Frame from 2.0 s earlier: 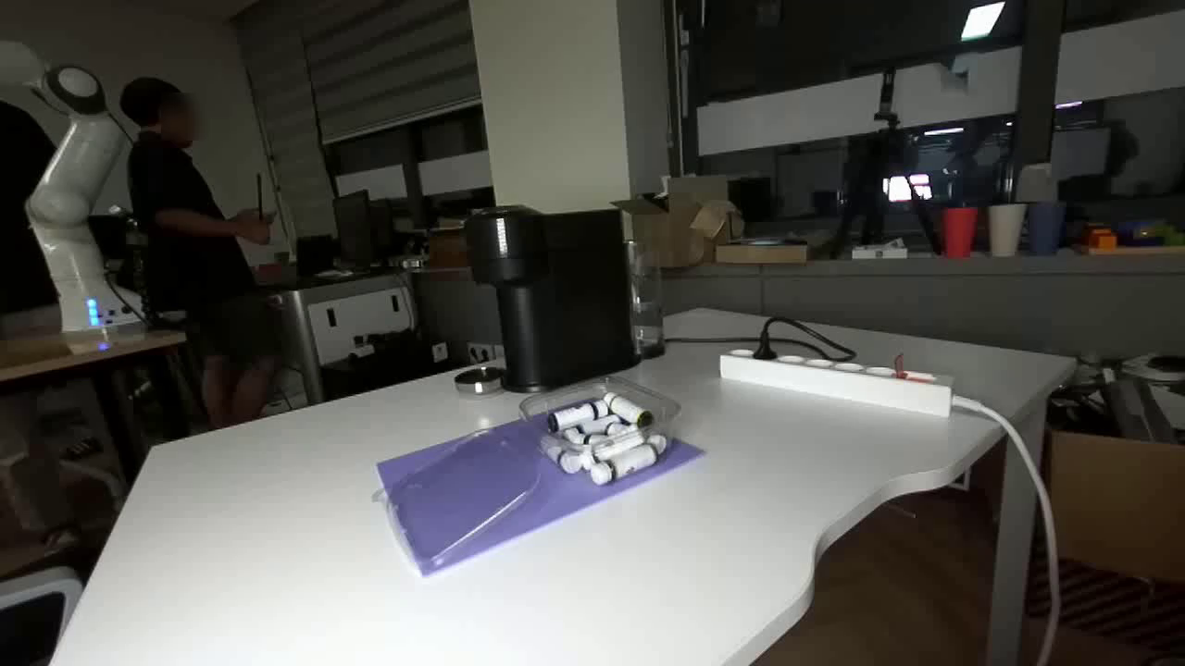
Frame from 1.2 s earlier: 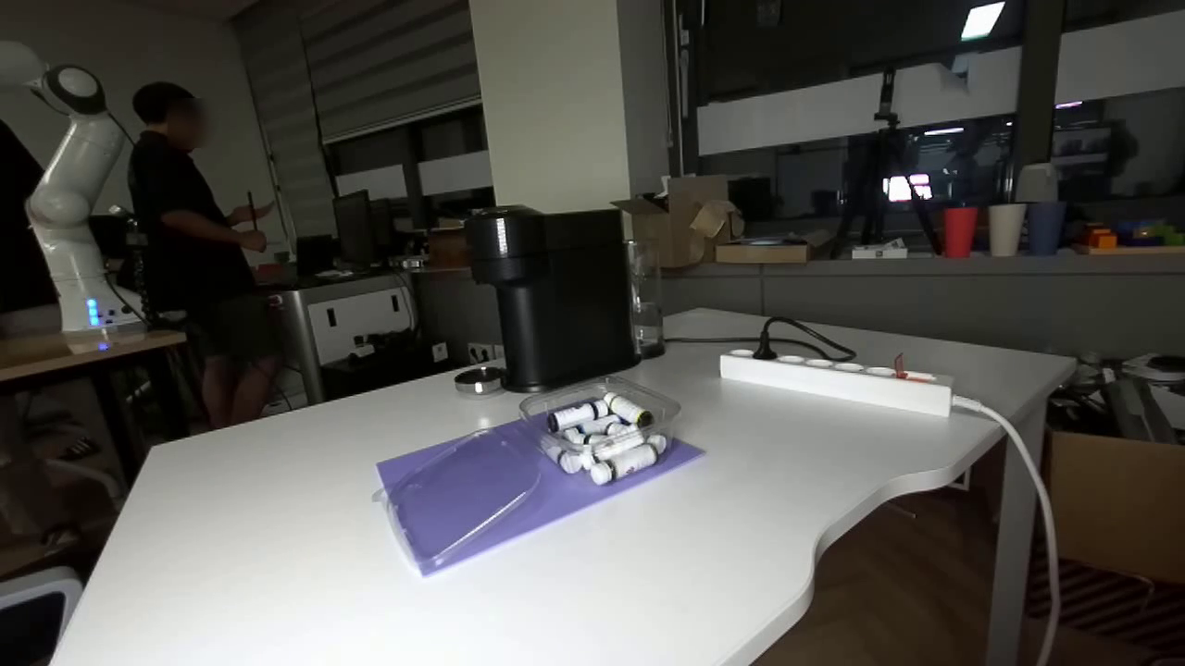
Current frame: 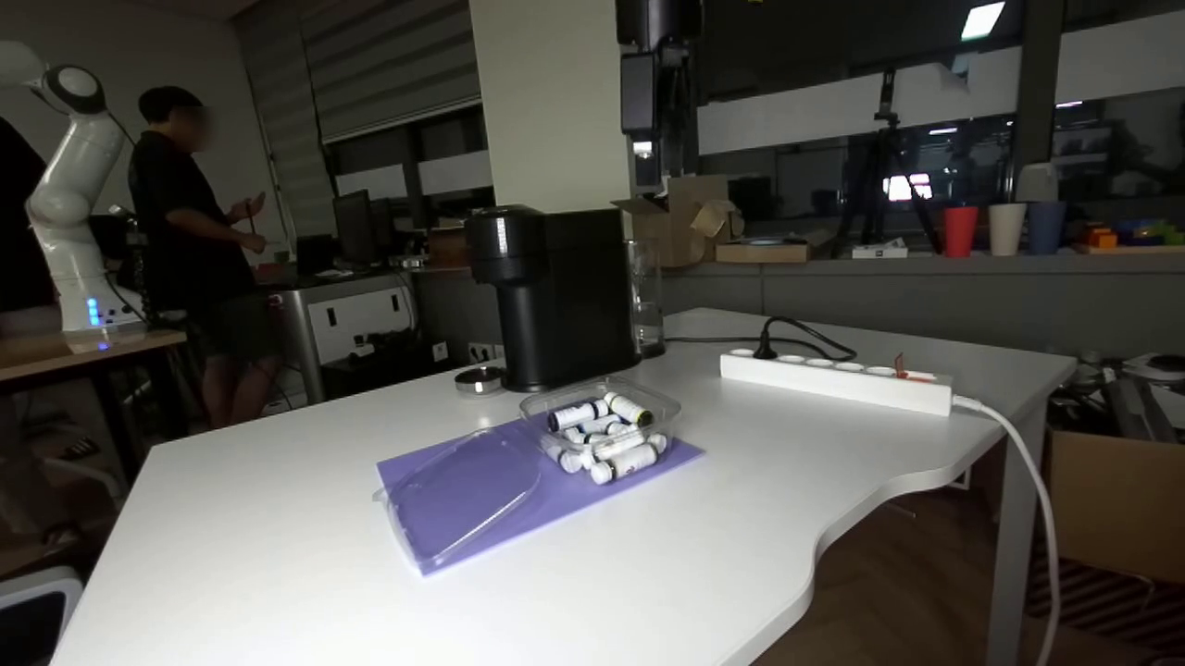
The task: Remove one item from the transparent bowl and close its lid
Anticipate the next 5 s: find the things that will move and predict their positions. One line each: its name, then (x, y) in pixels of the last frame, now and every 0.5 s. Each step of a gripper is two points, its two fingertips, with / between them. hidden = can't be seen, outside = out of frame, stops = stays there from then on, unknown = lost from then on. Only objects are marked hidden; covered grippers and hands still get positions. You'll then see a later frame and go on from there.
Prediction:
gripper: (670, 167)/(649, 182) (642, 218)/(633, 233) (641, 212)/(633, 228) (589, 235)/(605, 259) (563, 321)/(587, 347) (560, 361)/(580, 384) (573, 384)/(590, 399) (577, 405)/(593, 421) (576, 417)/(588, 430) (569, 398)/(572, 402) (604, 299)/(605, 300)

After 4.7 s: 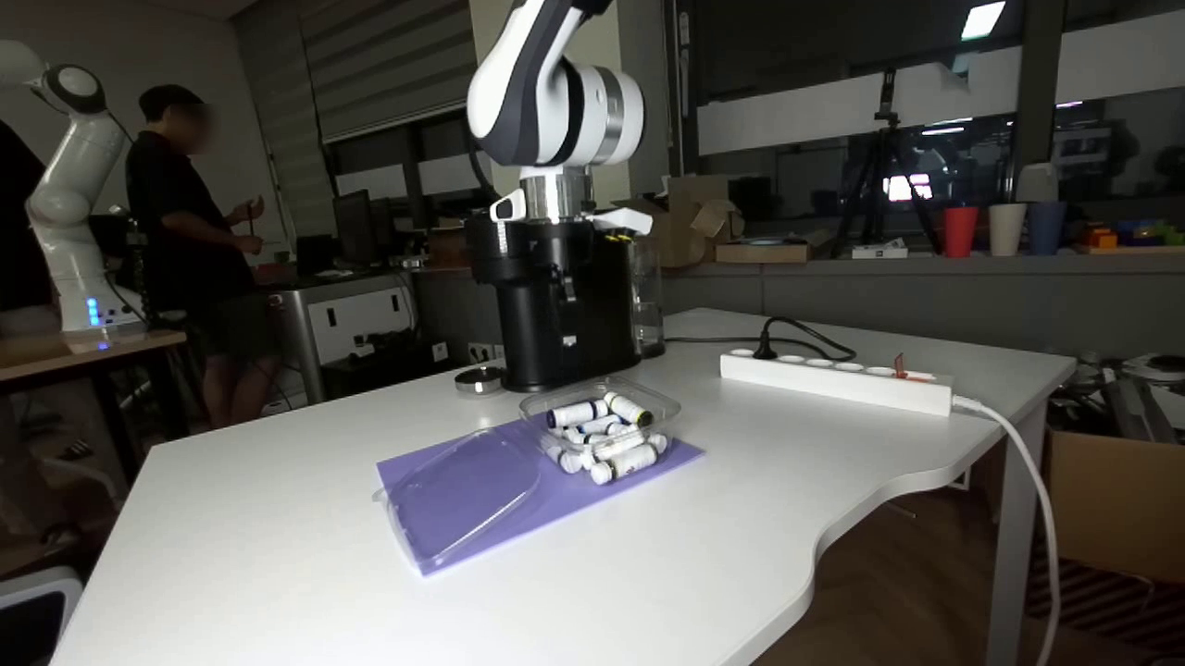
gripper: (569, 364)/(569, 365) (619, 299)/(622, 302) (606, 346)/(615, 352) (586, 396)/(601, 407) (574, 404)/(592, 423) (569, 405)/(588, 427) (567, 409)/(580, 427) (552, 411)/(571, 433) (547, 412)/(559, 428) (540, 398)/(554, 423) (559, 403)/(576, 430)

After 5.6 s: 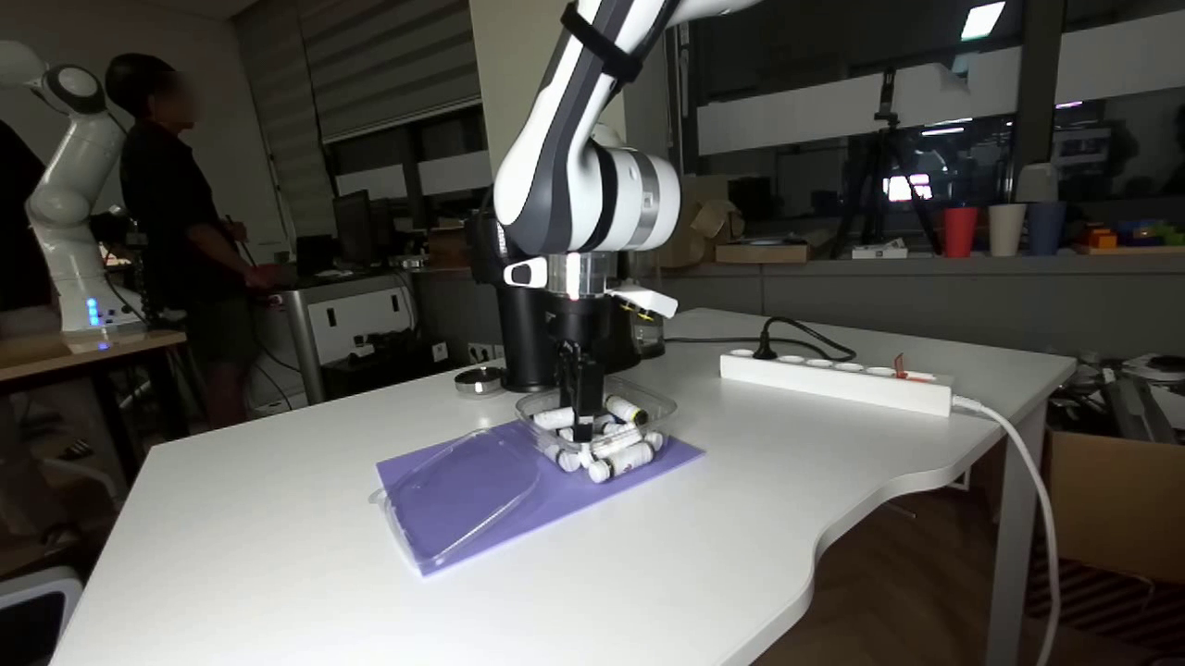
white tube with dark blue cap: (559, 418) (562, 387) (564, 355) (566, 328) (562, 361) (559, 394) (557, 405) (557, 405) (557, 405) hidden hidden
white tube with yellow-green cap: (622, 407) (622, 407) (622, 407) (622, 407) (613, 413) (605, 418) stops
gripper: (567, 415)/(583, 439) (569, 421)/(575, 432) (571, 384)/(575, 392) (571, 328)/(577, 333) (567, 378)/(576, 383) (547, 382)/(564, 394) (498, 332)/(530, 352) (470, 354)/(518, 365) (510, 354)/(561, 360) (506, 416)/(571, 428) (493, 464)/(574, 488)

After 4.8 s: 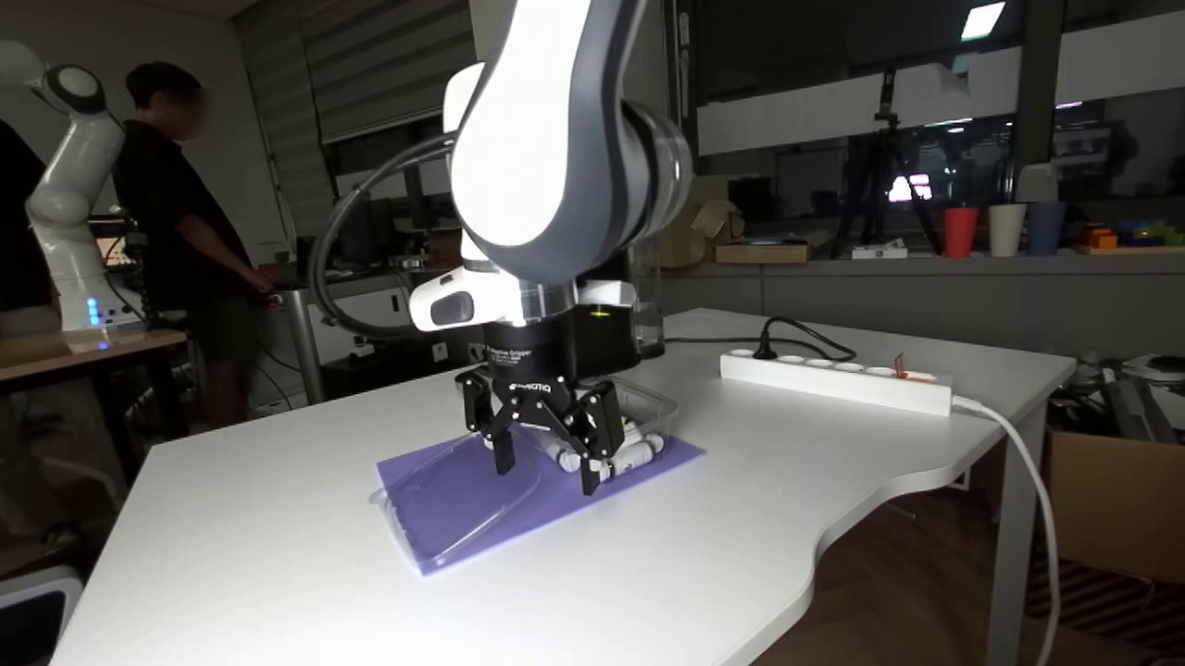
clear plastic lid: (459, 494) (459, 494) (456, 491) (453, 470) (452, 461) (452, 462) hidden hidden hidden hidden hidden
gripper: (507, 467)/(586, 484) (472, 447)/(551, 481) (440, 485)/(523, 522) (385, 451)/(467, 486) (374, 452)/(452, 486) (359, 472)/(427, 519) (335, 456)/(388, 512) (325, 430)/(375, 490) (355, 412)/(408, 472) (373, 316)/(424, 380) (403, 243)/(449, 312)

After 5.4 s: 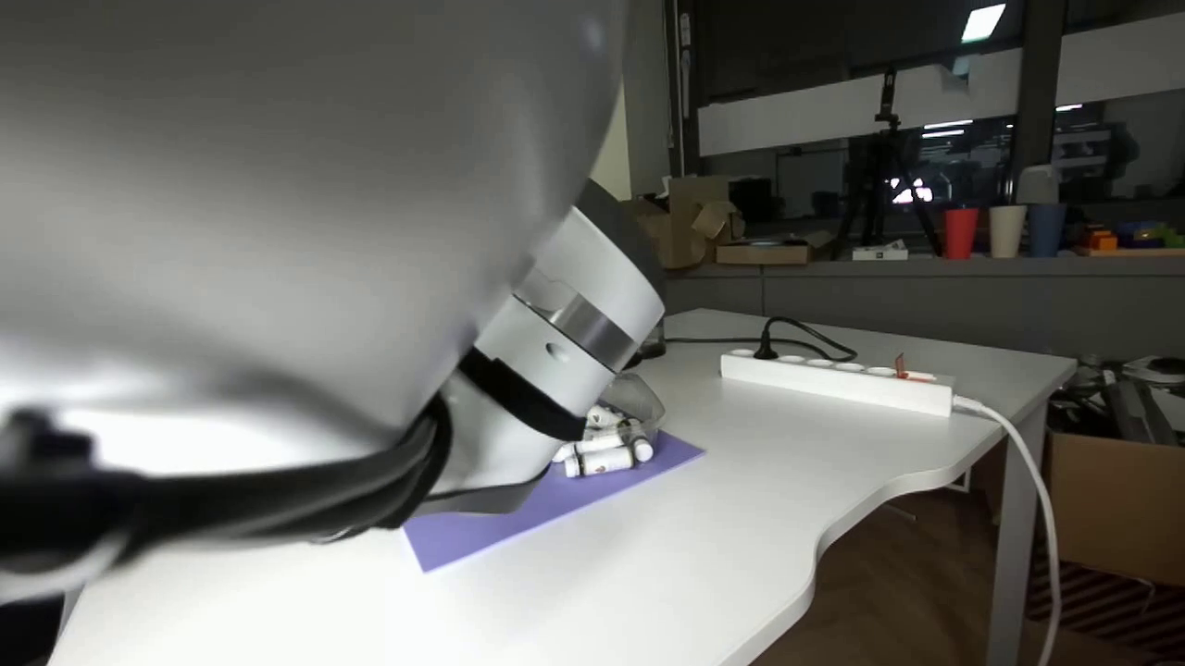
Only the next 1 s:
gripper: (468, 222)/(510, 291) (531, 230)/(571, 298) (573, 212)/(607, 278)

